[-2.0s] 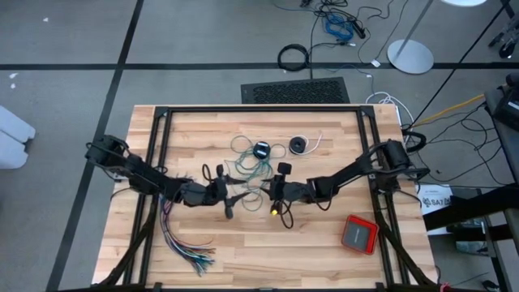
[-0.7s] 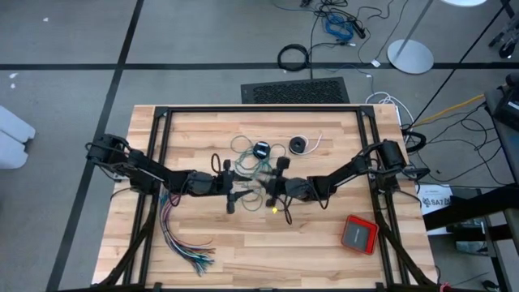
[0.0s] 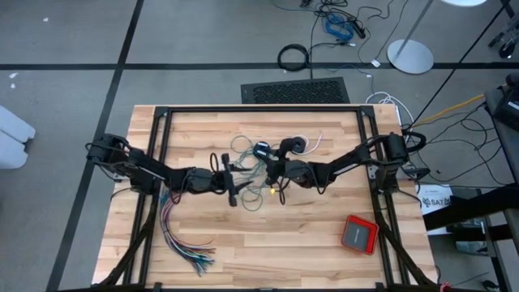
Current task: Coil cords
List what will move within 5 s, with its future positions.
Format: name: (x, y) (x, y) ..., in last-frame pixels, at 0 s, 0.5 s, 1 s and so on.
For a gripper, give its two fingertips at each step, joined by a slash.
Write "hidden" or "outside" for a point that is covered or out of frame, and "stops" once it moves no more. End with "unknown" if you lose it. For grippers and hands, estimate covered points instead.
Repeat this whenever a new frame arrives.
black wire spool: (261, 150) (261, 150) (261, 150) (261, 150) (261, 150) (261, 149) (261, 147) (266, 147) (272, 155) (274, 160) (273, 162)
robot's left gripper: (252, 171)/(254, 181) (252, 162)/(254, 173) (251, 155)/(254, 165) stops
robot's right gripper: (261, 154)/(263, 148) (265, 154)/(267, 148) (266, 157)/(267, 151) (264, 155)/(264, 149) (264, 157)/(265, 151) (263, 155)/(264, 149) (262, 152)/(262, 152) (265, 144)/(265, 144) (272, 152)/(272, 152) (278, 158)/(278, 158) (276, 174)/(277, 169)

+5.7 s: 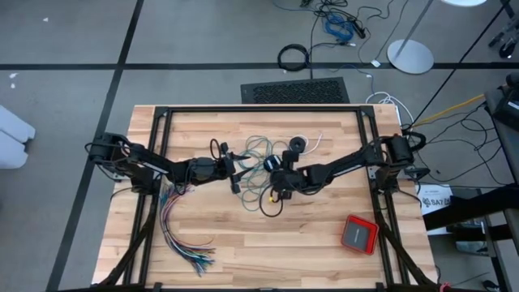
black wire spool: (272, 164) (272, 163) (272, 162) (271, 167) (269, 176) (266, 185) (267, 190) stops
robot's left gripper: (251, 158)/(254, 168) (251, 158)/(254, 168) (251, 158)/(254, 168) (251, 158)/(254, 168) (255, 170)/(255, 181) (258, 179)/(256, 189) (263, 179)/(261, 189) (262, 185)/(262, 186) (262, 186)/(262, 186) (262, 188)/(262, 189) (262, 190)/(262, 191)
robot's right gripper: (276, 174)/(277, 166) (273, 172)/(274, 164) (273, 168)/(274, 165) (273, 167)/(273, 167) (272, 178)/(272, 178) (267, 182)/(267, 182) (266, 187)/(266, 187) (267, 185)/(267, 185) (272, 183)/(272, 180) (275, 187)/(275, 183) (274, 186)/(274, 186)

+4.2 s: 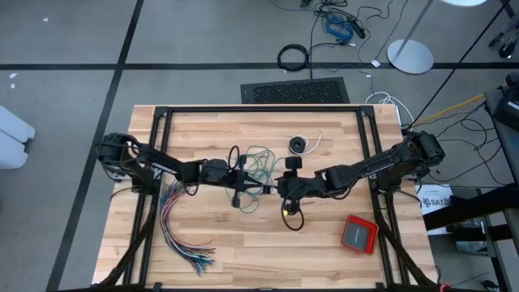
black wire spool: (267, 190) (268, 193) (268, 189) (270, 182) (271, 178) (271, 175) (271, 172) (271, 171) (271, 171) (271, 169) (270, 162)
robot's left gripper: (262, 186)/(262, 186) (262, 190)/(262, 190) (263, 186)/(262, 189) (263, 174)/(263, 183) (261, 172)/(261, 180) (255, 157)/(258, 165) (255, 153)/(258, 159) (254, 159)/(257, 165) (253, 160)/(256, 166) (255, 165)/(255, 165) (266, 168)/(266, 168)
robot's right gripper: (275, 185)/(275, 179) (275, 188)/(275, 184) (274, 182)/(274, 182) (276, 177)/(276, 177) (282, 166)/(282, 166) (280, 165)/(280, 165) (280, 165)/(280, 165) (280, 164)/(280, 164) (280, 164)/(280, 164) (280, 164)/(280, 164) (277, 158)/(277, 158)

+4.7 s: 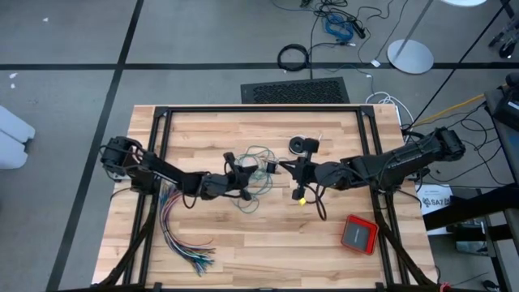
black wire spool: (272, 168) (269, 159) (268, 152) (276, 153) (274, 162) (271, 159) (269, 155) (274, 147) stops
robot's left gripper: (258, 167)/(258, 167) (269, 171)/(269, 171) (270, 173)/(270, 173) (265, 165)/(265, 165) (260, 157)/(260, 157) (268, 160)/(268, 160) (267, 154)/(268, 160) (265, 149)/(266, 155) (266, 153)/(268, 158) (270, 154)/(272, 160) (271, 151)/(273, 155)
robot's right gripper: (280, 162)/(280, 162) (276, 154)/(276, 154) (277, 147)/(277, 147) (285, 150)/(285, 150) (283, 159)/(283, 159) (281, 157)/(281, 157) (277, 152)/(277, 152) (285, 143)/(285, 143) stops

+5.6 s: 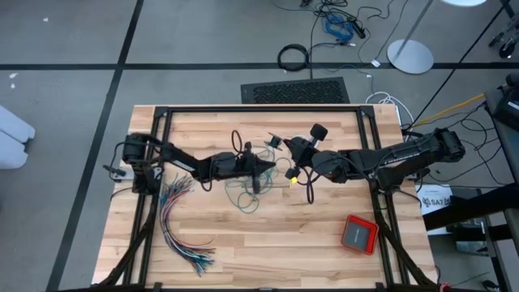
black wire spool: (275, 142) (275, 144) (272, 151) (273, 156) (276, 156) (278, 154) (279, 149) (281, 146) (284, 148) (287, 151) (288, 153)
robot's left gripper: (276, 164)/(276, 165) (281, 178)/(281, 178) (288, 172)/(288, 172) (287, 173)/(287, 173) (287, 176)/(287, 176) (285, 177)/(285, 177) (285, 173)/(285, 173) (286, 169)/(286, 169) (286, 167)/(286, 167) (283, 160)/(283, 160) (272, 154)/(272, 154)
robot's right gripper: (285, 140)/(285, 140) (285, 140)/(285, 140) (280, 145)/(280, 145) (280, 153)/(280, 153) (284, 151)/(284, 151) (284, 148)/(284, 148) (286, 146)/(286, 146) (289, 142)/(289, 142) (291, 148)/(291, 148) (294, 151)/(294, 151) (296, 152)/(296, 152)

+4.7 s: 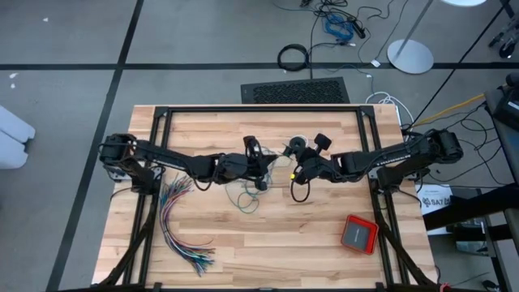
black wire spool: (288, 152) (288, 154) (285, 156) (278, 155) (277, 150) (275, 145) (275, 136) (277, 130) (279, 126) stops
robot's left gripper: (278, 156)/(278, 156) (271, 151)/(271, 151) (269, 150)/(269, 150) (270, 148)/(270, 148) (272, 152)/(272, 154) (271, 147)/(272, 154) (263, 146)/(265, 153) (261, 144)/(264, 151) (260, 143)/(263, 149) (258, 144)/(261, 150) (260, 151)/(260, 151)
robot's right gripper: (295, 151)/(295, 151) (296, 154)/(296, 154) (293, 155)/(293, 155) (287, 155)/(287, 155) (285, 150)/(285, 150) (285, 145)/(285, 145) (285, 136)/(285, 136) (285, 129)/(285, 129) (288, 126)/(288, 126) stops

